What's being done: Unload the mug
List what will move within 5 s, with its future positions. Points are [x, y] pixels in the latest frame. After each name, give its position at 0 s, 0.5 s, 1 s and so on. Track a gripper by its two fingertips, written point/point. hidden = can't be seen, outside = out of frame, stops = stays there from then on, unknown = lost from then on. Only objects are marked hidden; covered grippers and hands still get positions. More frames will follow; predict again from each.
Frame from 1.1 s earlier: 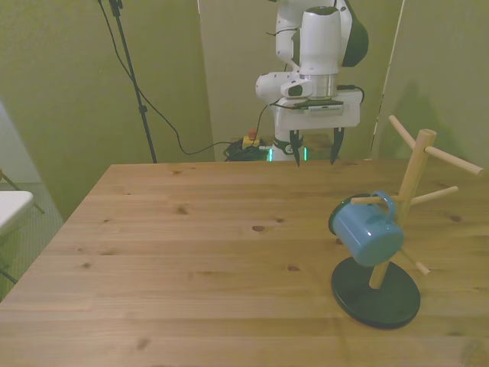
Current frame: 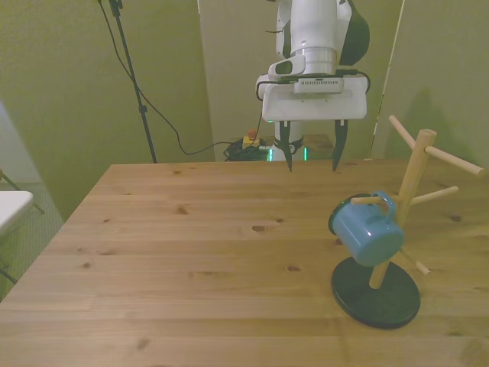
blue enamel mug: [367, 229] [367, 229] [367, 229] [367, 230] [368, 231] [369, 231] [362, 215] [346, 199] [299, 206] [252, 213] [216, 220]
gripper: [293, 167]/[333, 166] [298, 204]/[344, 203] [298, 231]/[347, 231] [312, 249]/[364, 246] [319, 245]/[356, 242] [331, 235]/[345, 234] [341, 226]/[343, 225] [324, 203]/[324, 203] [261, 206]/[261, 206] [195, 209]/[195, 209] [203, 224]/[203, 224]

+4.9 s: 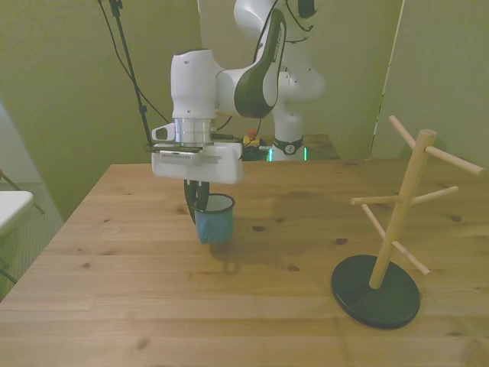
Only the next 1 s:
blue enamel mug: [215, 219] [220, 225] [222, 227]
gripper: [200, 221]/[200, 221] [208, 227]/[208, 227] [208, 229]/[208, 229]

